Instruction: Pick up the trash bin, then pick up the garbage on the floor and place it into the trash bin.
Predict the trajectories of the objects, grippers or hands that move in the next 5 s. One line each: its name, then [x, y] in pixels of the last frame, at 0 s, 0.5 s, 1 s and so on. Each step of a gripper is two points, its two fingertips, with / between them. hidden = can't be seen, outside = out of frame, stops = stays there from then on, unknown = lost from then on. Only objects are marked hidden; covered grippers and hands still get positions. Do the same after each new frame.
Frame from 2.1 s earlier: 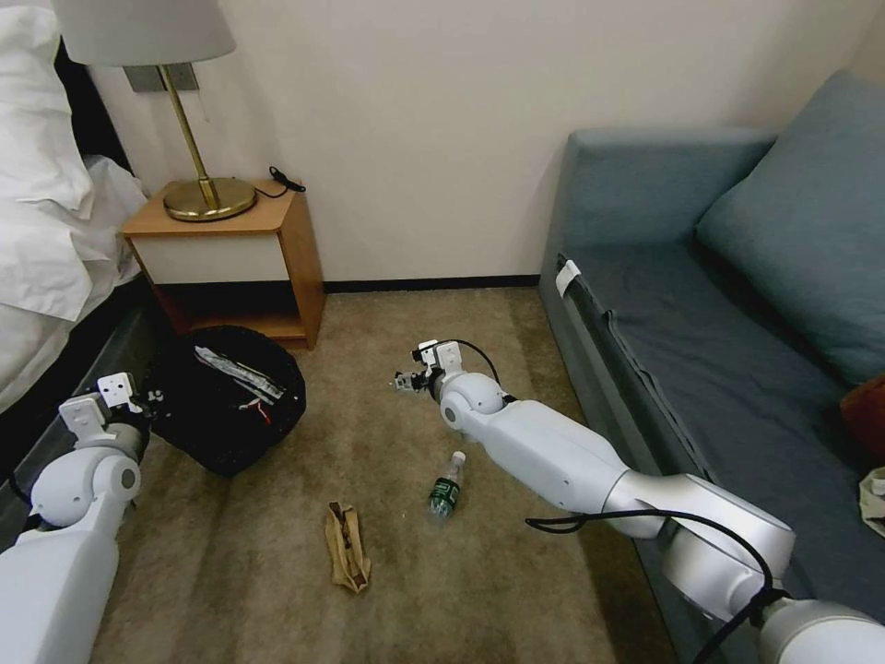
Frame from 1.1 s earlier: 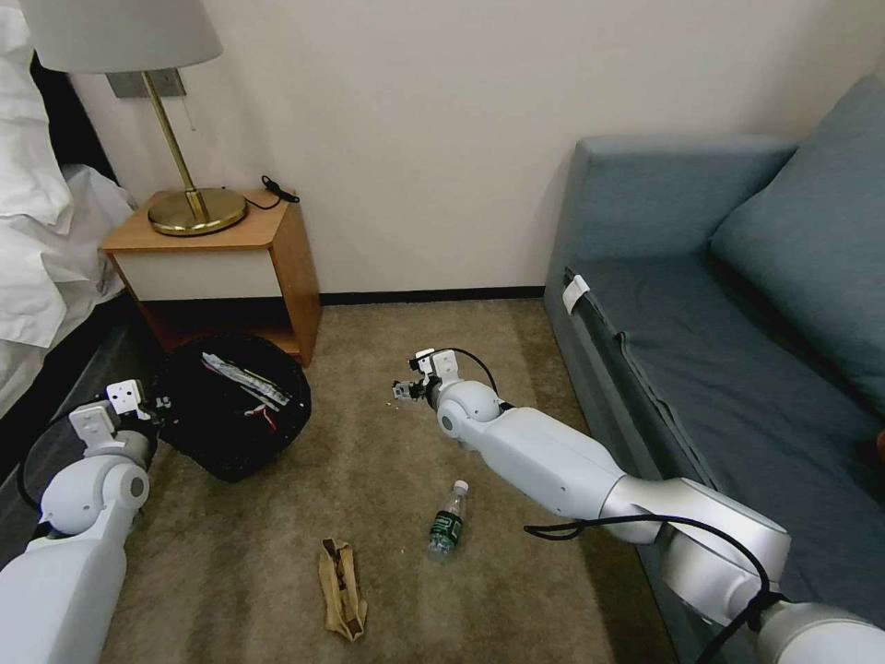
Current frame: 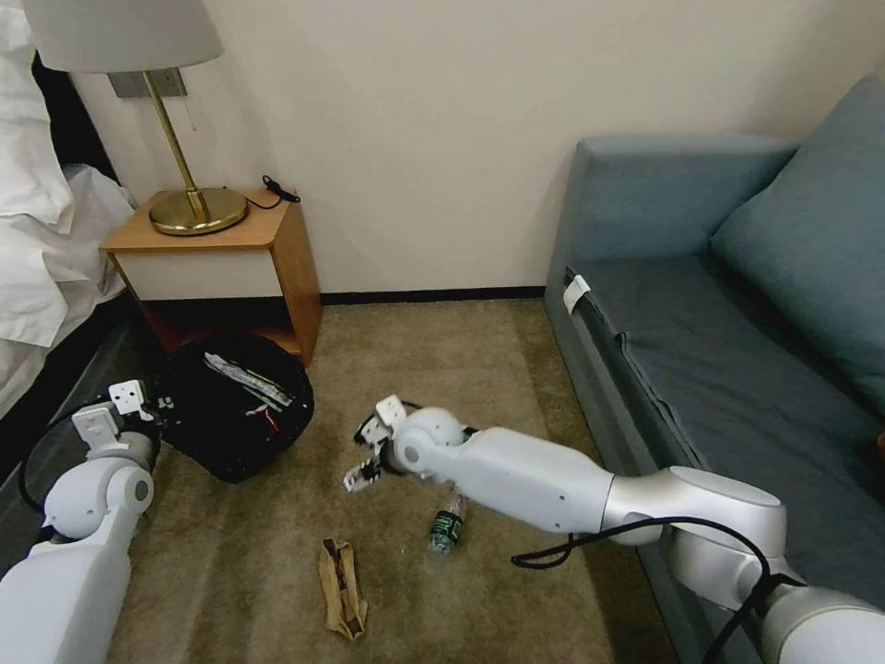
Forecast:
trash bin with black liner: [235, 407] [234, 403] [241, 404] [250, 405] [255, 405] [257, 405] [257, 405] [256, 405] [256, 404] [263, 406] [271, 408]
crumpled brown paper bag: [343, 589] [343, 589] [343, 589] [343, 589] [342, 589] [343, 587] [348, 585] [355, 560] [359, 512] [345, 438] [330, 363]
robot's left gripper: [164, 394]/[166, 393] [163, 390]/[164, 390] [171, 392]/[173, 391] [181, 392]/[182, 391] [186, 393]/[188, 392] [189, 393]/[190, 392] [190, 393]/[191, 393] [189, 393]/[191, 393] [186, 392]/[187, 391] [190, 391]/[191, 391] [202, 395]/[203, 395]
robot's right gripper: [388, 458]/[347, 485] [374, 506]/[333, 539] [367, 546]/[327, 583] [377, 556]/[338, 593] [382, 562]/[344, 599] [374, 572]/[348, 597] [363, 582]/[358, 587] [361, 576]/[361, 576] [374, 516]/[374, 516] [380, 454]/[380, 455] [380, 386]/[380, 386]

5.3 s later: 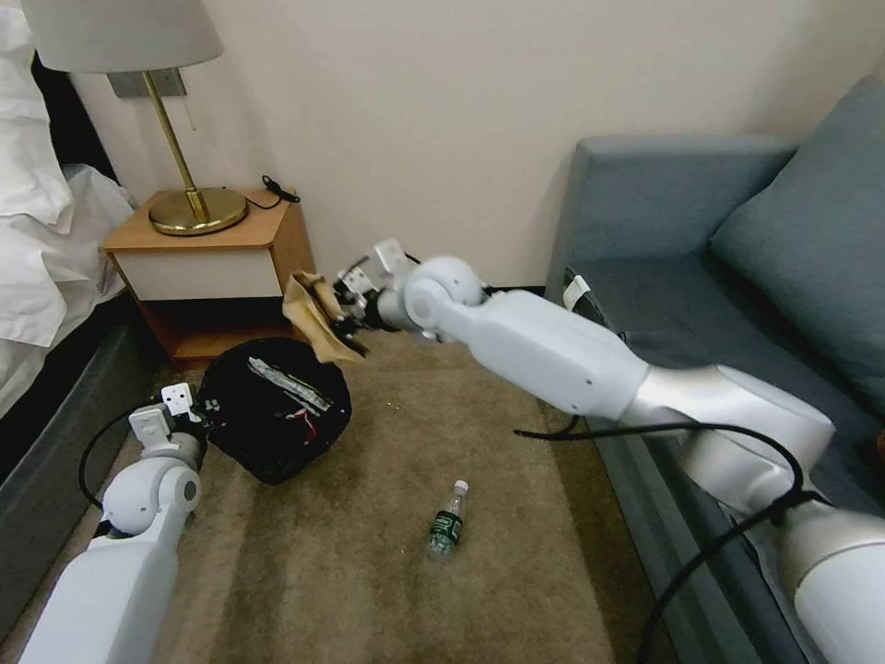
crumpled brown paper bag: [321, 318] [270, 343] [283, 396] [286, 407] [285, 432] [279, 429] [278, 427] [281, 432] [282, 439] stops
robot's right gripper: [347, 334]/[346, 334] [283, 346]/[283, 346] [296, 398]/[296, 398] [304, 380]/[282, 395] [334, 350]/[291, 378] [406, 389]/[363, 413] [436, 435]/[392, 457] [458, 470]/[414, 491] [466, 504]/[422, 523] [467, 521]/[424, 541] [464, 534]/[427, 551]

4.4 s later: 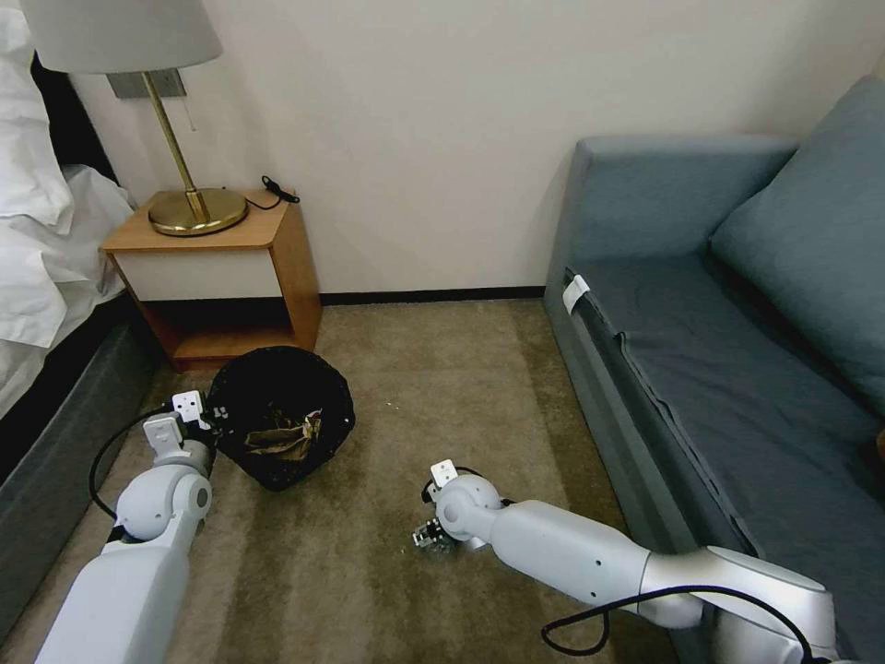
plastic bottle with green label: [447, 523] [447, 523] [441, 519] [438, 473] [437, 365] [364, 329] [283, 330] [255, 388] [272, 395] [272, 412] [263, 433]
robot's right gripper: [466, 518]/[423, 538] [467, 531]/[427, 550] [454, 539]/[433, 548] [449, 534]/[436, 540] [445, 401]/[432, 405] [407, 327]/[393, 332] [272, 358]/[254, 365] [278, 414]/[262, 423] [304, 416]/[277, 433] [322, 399]/[274, 428] [354, 348]/[305, 369]

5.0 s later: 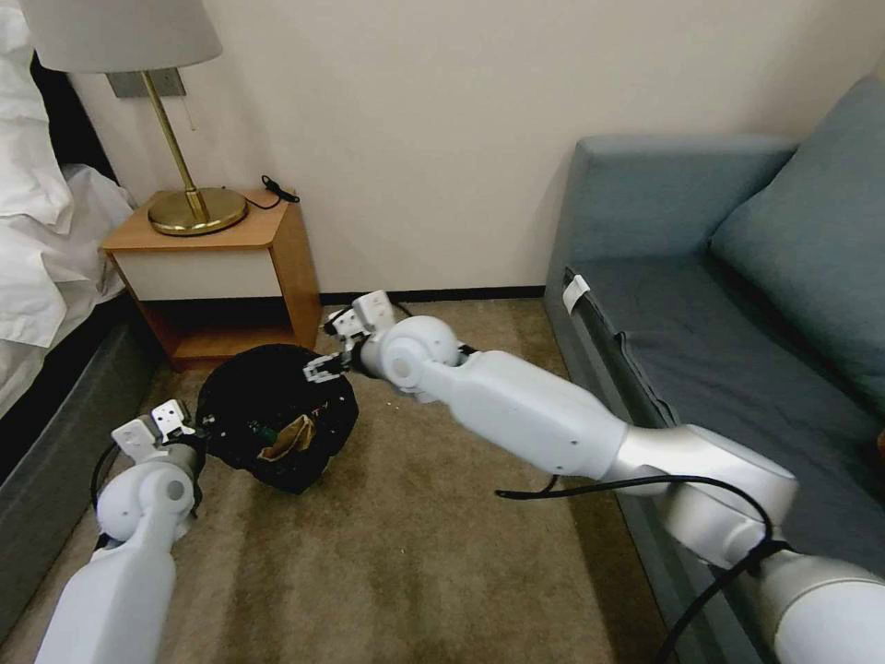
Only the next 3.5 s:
trash bin with black liner: [277, 418] [260, 426] [255, 437] stops
robot's left gripper: [214, 416]/[215, 416] [195, 432]/[196, 431] [193, 449]/[203, 441] [155, 456]/[193, 431] [79, 405]/[146, 382] [128, 337]/[197, 339] [166, 327]/[234, 334] [195, 326]/[258, 333]
robot's right gripper: [354, 348]/[305, 369] [382, 360]/[335, 380] [383, 372]/[336, 392] [379, 371]/[331, 390] [388, 335]/[339, 349] [445, 300]/[398, 294] [529, 340]/[488, 326] [525, 333]/[484, 321]

